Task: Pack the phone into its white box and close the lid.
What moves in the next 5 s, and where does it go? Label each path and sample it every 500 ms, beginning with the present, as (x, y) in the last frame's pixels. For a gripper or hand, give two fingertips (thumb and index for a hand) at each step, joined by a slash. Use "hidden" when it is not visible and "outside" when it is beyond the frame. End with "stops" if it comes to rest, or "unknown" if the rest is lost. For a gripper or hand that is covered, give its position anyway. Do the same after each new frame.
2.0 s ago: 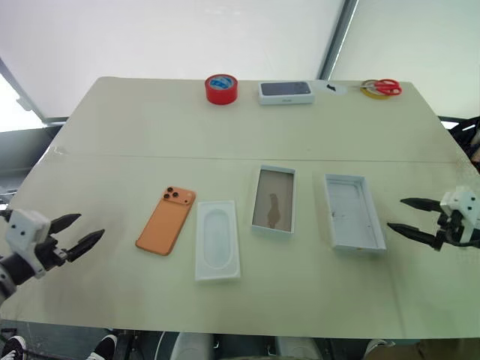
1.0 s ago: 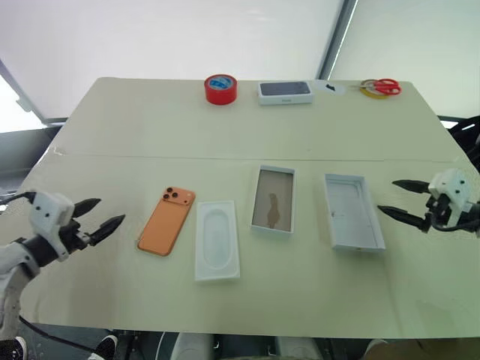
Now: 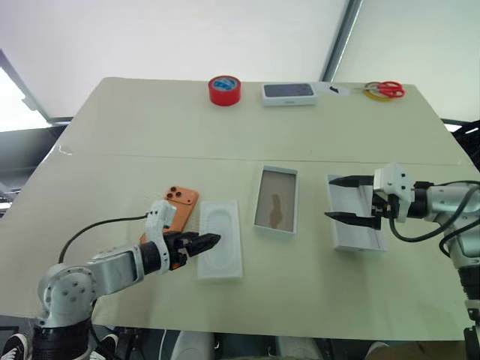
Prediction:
white insert tray: (217, 240) (222, 241) (217, 227) (218, 203) (233, 187) (252, 185) (258, 195) (259, 202) (257, 202) stops
white box base with brown interior: (274, 201) (274, 201) (275, 201) (276, 201) (263, 202) (262, 203) (262, 203) (261, 203) (258, 204) stops
left gripper: (221, 236)/(216, 240) (214, 238)/(211, 240) (204, 223)/(202, 226) (205, 200)/(203, 202) (219, 186)/(217, 188) (239, 182)/(237, 184) (248, 181)/(246, 184) (236, 182)/(234, 186) (191, 187)/(199, 194) (149, 197)/(164, 204) (134, 216)/(142, 220)
right gripper: (329, 182)/(324, 214) (315, 194)/(313, 226) (288, 209)/(288, 238) (267, 226)/(266, 234) (260, 225)/(259, 232) (288, 190)/(286, 215) (286, 178)/(282, 195) (269, 178)/(268, 181) (253, 186)/(253, 188) (235, 178)/(235, 181) (195, 196)/(195, 201)
human hand: outside outside (439, 112)/(430, 100) outside outside outside outside (445, 83)/(451, 75) outside outside outside

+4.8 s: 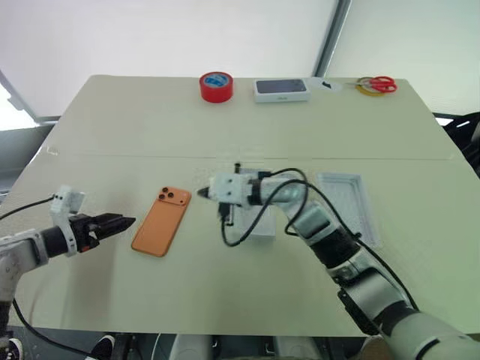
orange phone: (166, 220) (167, 222) (172, 221) (175, 218) (178, 217) (179, 215) (184, 212) (191, 211) (202, 196) (218, 178) (228, 184)
white insert tray: (255, 202) (255, 202) (255, 202) (255, 202) (255, 202) (255, 202) (255, 202) (253, 202) (248, 197) (242, 191) (238, 192)
white box base with brown interior: (256, 204) (256, 204) (256, 204) (256, 204) (256, 204) (256, 204) (256, 204) (254, 204) (248, 199) (242, 194) (239, 194)
left gripper: (123, 216)/(136, 219) (151, 217)/(150, 221) (167, 216)/(160, 220) (181, 215)/(173, 219) (188, 216)/(182, 219) (191, 215)/(187, 218) (197, 212)/(193, 215) (203, 211)/(200, 215) (213, 198)/(210, 201) (230, 179)/(227, 181) (240, 186)/(237, 188)
right gripper: (197, 191)/(197, 193) (192, 202)/(192, 211) (193, 205)/(193, 217) (197, 202)/(197, 216) (197, 202)/(197, 216) (198, 200)/(198, 209) (230, 213)/(233, 232) (252, 227)/(255, 243) (247, 227)/(247, 231) (243, 215)/(241, 221) (266, 193)/(263, 210)
human hand: outside outside outside (466, 66)/(472, 61) outside outside outside outside outside (431, 91)/(437, 84) outside

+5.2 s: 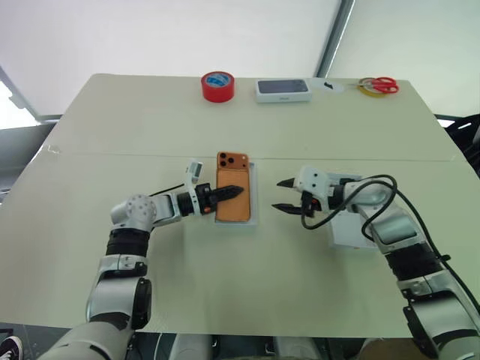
orange phone: (233, 187) (235, 190) (237, 191) (237, 192) (238, 192) (267, 205) (297, 219) (306, 221) stops
white box base with brown interior: (238, 194) (238, 194) (238, 194) (238, 194) (238, 194) (268, 207) (298, 220) (308, 222) stops
white box lid with orange phone picture: (353, 213) (353, 213) (353, 213) (353, 213) (353, 213) (358, 215) (363, 218) (369, 219) (373, 218) (377, 217) (379, 214)
left gripper: (244, 189)/(241, 191) (247, 190)/(243, 192) (235, 191)/(231, 194) (217, 190)/(214, 193) (204, 189)/(201, 192) (239, 206)/(237, 208) (275, 222)/(273, 224) (284, 223)/(282, 225) (285, 217)/(282, 219) (272, 212)/(271, 218) (242, 212)/(244, 228)
right gripper: (276, 184)/(271, 205) (270, 183)/(265, 204) (267, 179)/(263, 195) (267, 177)/(265, 186) (266, 178)/(266, 181) (292, 195)/(292, 197) (317, 211)/(318, 214) (329, 221)/(329, 224) (332, 223)/(332, 225) (336, 223)/(336, 225) (340, 222)/(342, 225)
human hand: outside outside outside outside (463, 64)/(471, 59) outside outside outside outside (443, 96)/(449, 89) outside

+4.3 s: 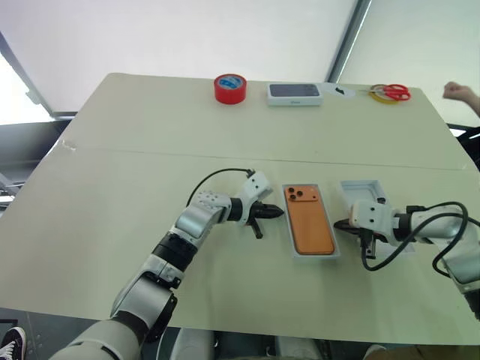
white box lid with orange phone picture: (376, 218) (378, 215) (380, 213) (380, 210) (376, 210) (334, 161) (274, 188) (265, 210) (275, 212) (299, 222) (301, 223)
left gripper: (284, 211)/(282, 214) (254, 212)/(255, 224) (224, 212)/(228, 234) (200, 212)/(206, 241) (200, 217)/(207, 248) (204, 207)/(207, 215) (218, 190)/(219, 193) (248, 202)/(249, 205) (264, 200)/(265, 202) (284, 201)/(286, 203) (272, 215)/(273, 216)
right gripper: (334, 223)/(334, 226) (338, 222)/(340, 225) (343, 221)/(346, 224) (343, 221)/(347, 224) (348, 215)/(351, 217) (315, 169)/(317, 172) (267, 202)/(269, 204) (258, 213)/(261, 215) (269, 209)/(272, 212) (326, 201)/(331, 204) (324, 202)/(326, 205)
human hand: (443, 96)/(449, 89) outside outside outside (427, 110)/(421, 101) (428, 105)/(421, 95) (430, 105)/(423, 94) (431, 106)/(423, 94) (433, 107)/(426, 95) (434, 107)/(426, 95) (439, 109)/(432, 98)

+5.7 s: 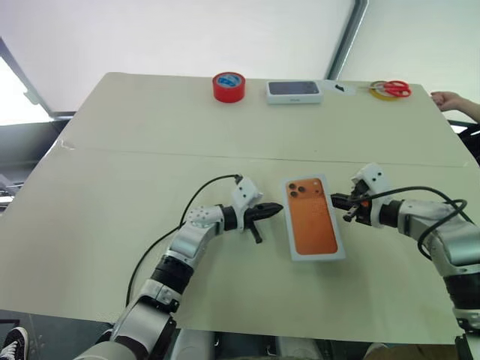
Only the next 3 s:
left gripper: (282, 205)/(283, 207) (284, 202)/(286, 205) (283, 197)/(284, 200) (278, 196)/(279, 198) (275, 195)/(277, 196) (284, 197)/(285, 200) (281, 193)/(289, 205)
right gripper: (329, 196)/(329, 200) (329, 191)/(330, 195) (323, 182)/(323, 185) (315, 180)/(316, 183) (312, 182)/(313, 186) (312, 199)/(312, 203) (310, 206)/(304, 218)

